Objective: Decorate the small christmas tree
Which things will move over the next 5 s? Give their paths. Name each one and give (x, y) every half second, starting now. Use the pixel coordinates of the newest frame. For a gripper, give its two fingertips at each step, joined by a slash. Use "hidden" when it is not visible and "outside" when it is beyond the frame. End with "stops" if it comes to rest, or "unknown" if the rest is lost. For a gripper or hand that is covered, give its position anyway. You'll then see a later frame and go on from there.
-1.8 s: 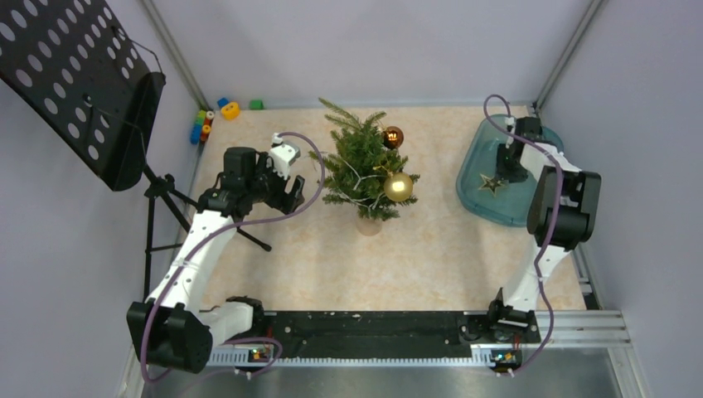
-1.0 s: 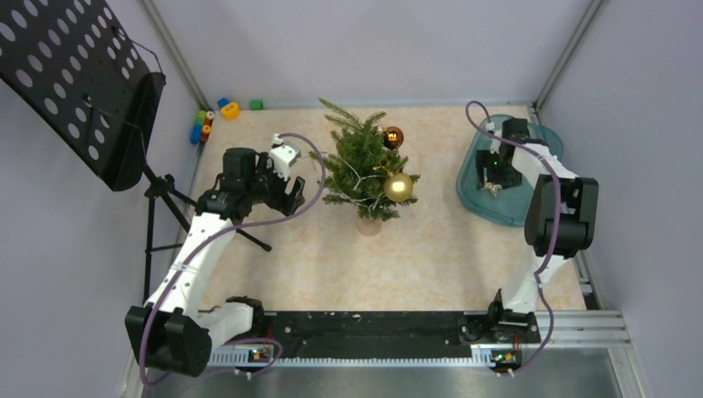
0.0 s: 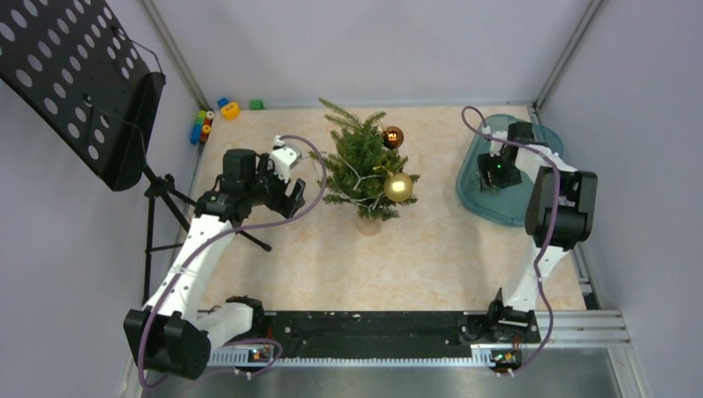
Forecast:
robot's right gripper: (483, 190)/(499, 188) (487, 186)/(495, 185) (483, 185)/(490, 185) (484, 181)/(491, 182) (495, 156)/(503, 156) (501, 173)/(501, 173) (501, 184)/(501, 184) (493, 183)/(503, 184) (489, 193)/(501, 191) (491, 191)/(500, 190) (503, 172)/(514, 168)

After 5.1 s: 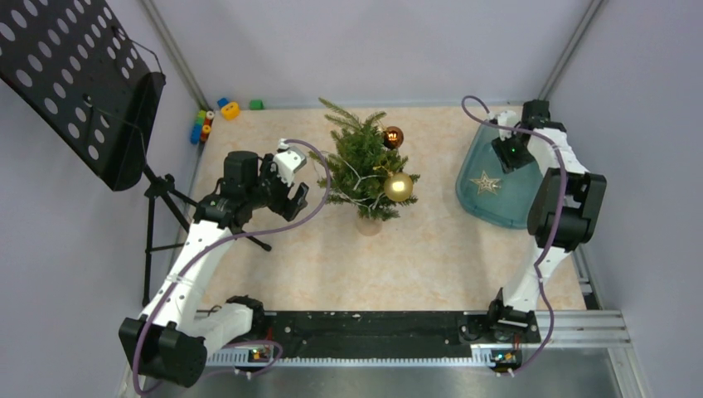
robot's left gripper: (285, 184)/(306, 203) (282, 183)/(304, 202) (281, 183)/(302, 201) (282, 183)/(303, 202) (282, 183)/(304, 202) (283, 183)/(305, 203) (285, 183)/(306, 202) (277, 183)/(299, 200) (270, 183)/(292, 198) stops
robot's right gripper: (505, 172)/(515, 167) (498, 187)/(505, 182) (494, 189)/(497, 187) (490, 191)/(492, 190) (489, 192)/(489, 192) (486, 180)/(497, 181) (487, 188)/(499, 191) (482, 168)/(504, 176) (481, 170)/(502, 176) (477, 170)/(499, 176) (479, 180)/(499, 184)

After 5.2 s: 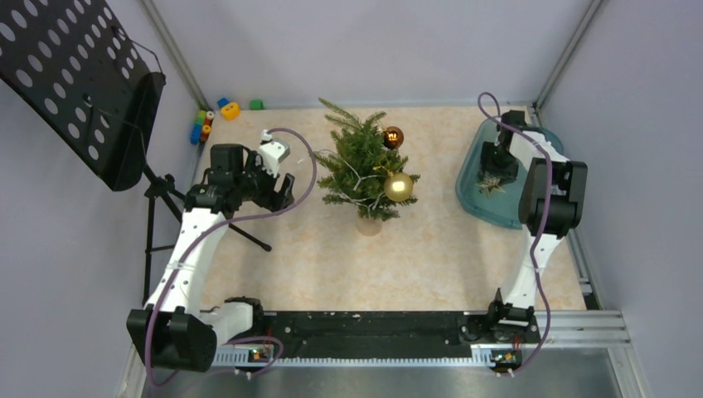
robot's right gripper: (481, 181)/(497, 184) (482, 179)/(492, 181) (480, 175)/(498, 178) (478, 185)/(498, 188) (484, 186)/(495, 190) (476, 190)/(483, 193) (481, 196)/(487, 199) (492, 191)/(500, 194) (489, 188)/(496, 191) stops

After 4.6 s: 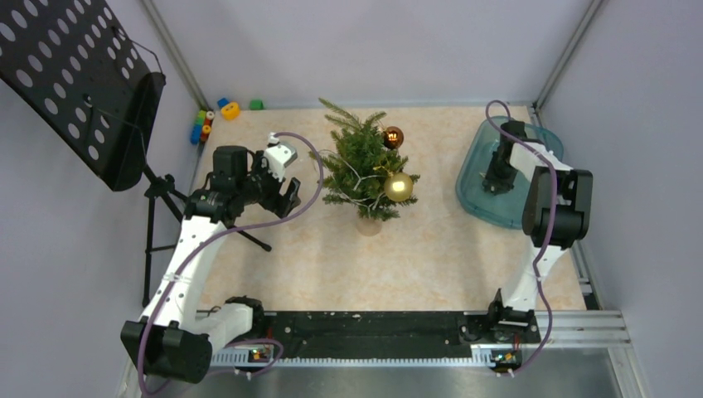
gold star tree topper: (492, 183) (491, 181) (491, 180) (486, 148) (480, 115) (458, 86) (372, 89) (349, 94) (332, 99) stops
robot's left gripper: (279, 182)/(299, 200) (279, 182)/(299, 200) (279, 182)/(299, 200) (276, 182)/(297, 200) (252, 165)/(278, 183) (266, 146)/(293, 174) (304, 110)/(324, 134) (304, 93)/(328, 117) (316, 90)/(333, 109) (325, 97)/(334, 107) (329, 100)/(329, 100)
robot's right gripper: (488, 190)/(495, 193) (490, 189)/(491, 189) (492, 190)/(492, 190) (498, 170)/(498, 170) (489, 137)/(489, 137) (452, 104)/(452, 104) (373, 110)/(373, 110) (342, 117)/(342, 117) (337, 117)/(337, 117) (328, 122)/(328, 122) (319, 133)/(338, 117)

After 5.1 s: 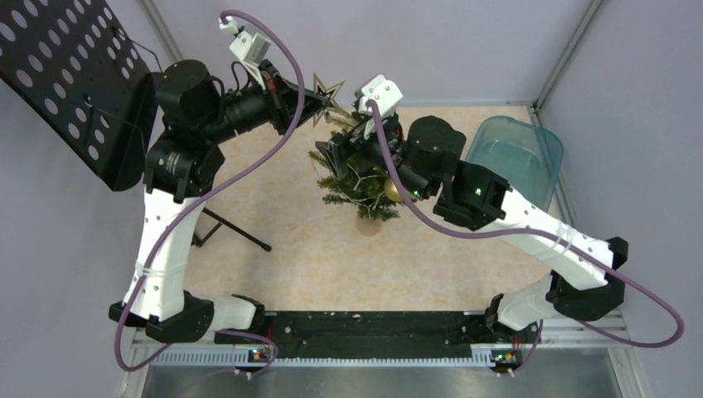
gold star tree topper: (327, 100) (322, 113) (318, 104) (335, 99) (361, 115) (372, 118) stops
robot's left gripper: (328, 98)/(328, 98) (322, 113)/(322, 113) (306, 137)/(306, 137) (344, 92)/(344, 92) (364, 110)/(364, 110) (374, 122)/(374, 122) (376, 111)/(376, 111) (375, 119)/(375, 119) stops
robot's right gripper: (318, 143)/(350, 116) (390, 139)/(420, 112) (403, 113)/(429, 92) (406, 105)/(425, 81) (404, 142)/(417, 116) (401, 141)/(412, 116) stops

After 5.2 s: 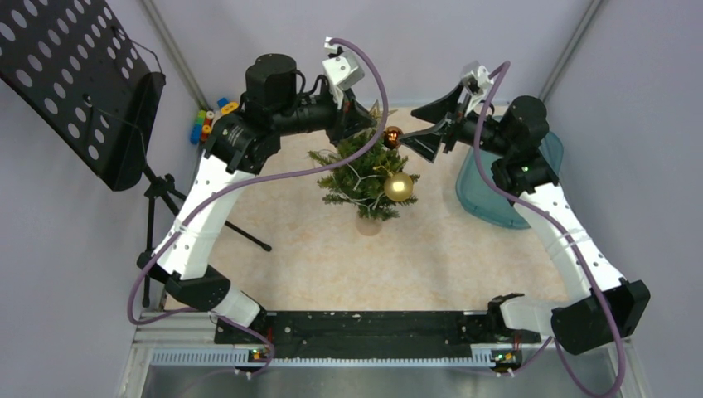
gold star tree topper: (377, 119) (375, 121) (373, 124) (369, 127) stops
robot's left gripper: (376, 120)/(376, 120) (376, 122)/(376, 122) (373, 125)/(373, 125) (370, 127)/(370, 127) (368, 126)/(368, 126) (363, 119)/(371, 133) (350, 103)/(366, 131) (270, 83)/(300, 102) (237, 168)/(268, 161) (239, 194)/(269, 190) (238, 201)/(268, 197)
robot's right gripper: (398, 137)/(410, 115) (398, 137)/(409, 114) (398, 137)/(409, 115) (398, 138)/(409, 115) (398, 137)/(408, 115) (398, 137)/(408, 115) (398, 132)/(410, 109) (433, 93)/(465, 84) (467, 159)/(498, 166) (474, 171)/(505, 177) (476, 175)/(508, 180)

